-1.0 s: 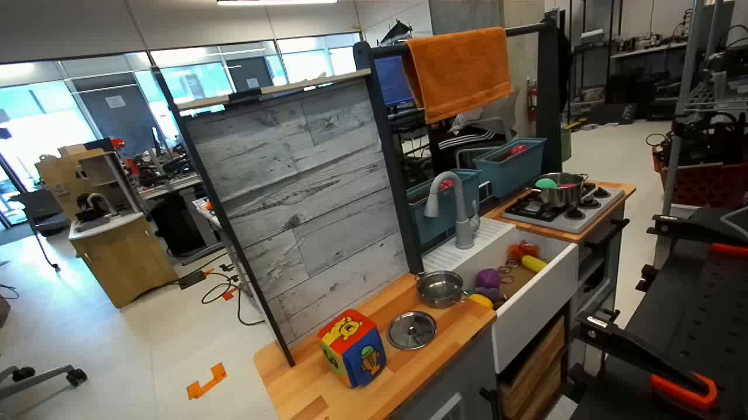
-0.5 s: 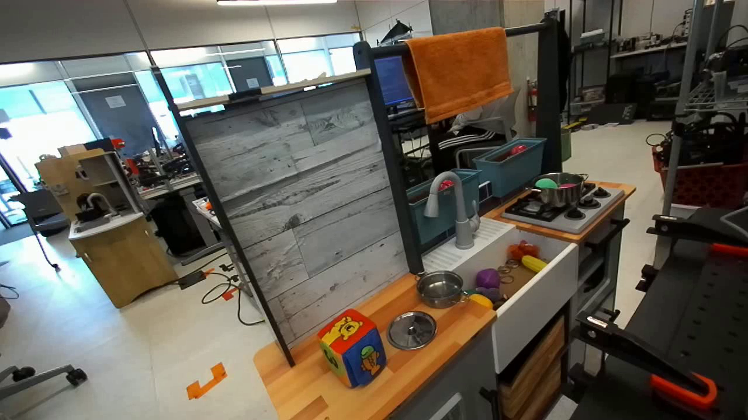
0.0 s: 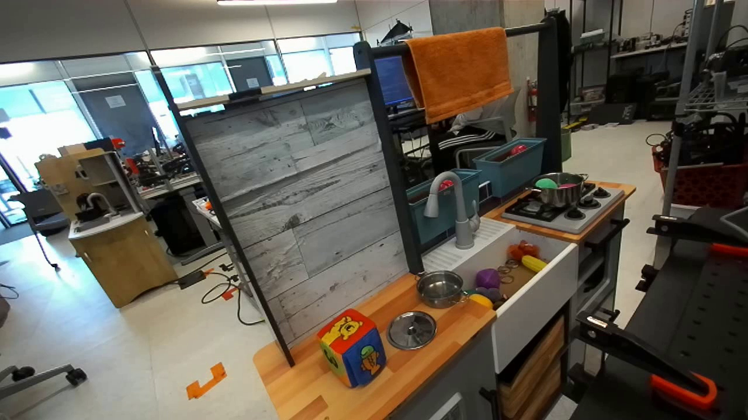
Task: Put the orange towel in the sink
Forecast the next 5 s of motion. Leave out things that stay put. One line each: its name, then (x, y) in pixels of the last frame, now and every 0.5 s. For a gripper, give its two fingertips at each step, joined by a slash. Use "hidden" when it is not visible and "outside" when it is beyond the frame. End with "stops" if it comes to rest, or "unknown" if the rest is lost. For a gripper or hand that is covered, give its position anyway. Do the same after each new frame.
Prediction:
orange towel: (459, 73) (459, 74) (457, 75) (455, 76) (455, 76) (458, 76) (471, 78) (492, 100) (495, 177) (481, 193) (481, 227)
gripper: outside (459, 5)/(413, 2) (450, 43)/(410, 50) (454, 48)/(416, 63) (442, 48)/(415, 61) (420, 58)/(415, 61) (445, 70)/(444, 71) (486, 88)/(485, 90) (492, 111)/(491, 113) (469, 139)/(467, 140) (475, 170)/(474, 171)

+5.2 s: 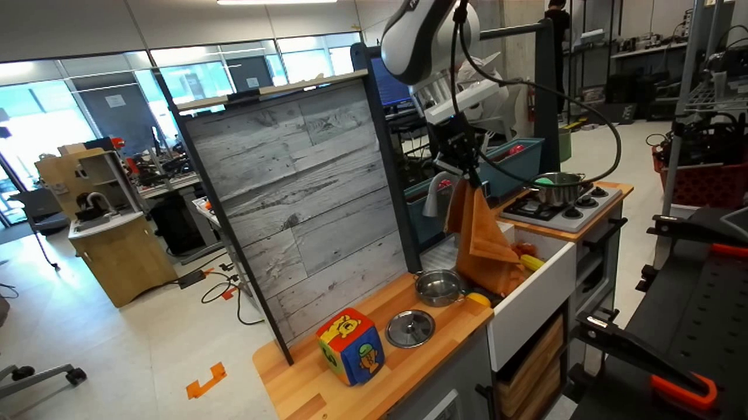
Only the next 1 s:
orange towel: (483, 244) (480, 251) (477, 259)
gripper: (478, 186)/(477, 187) (480, 210)/(475, 212) (483, 206)/(459, 216)

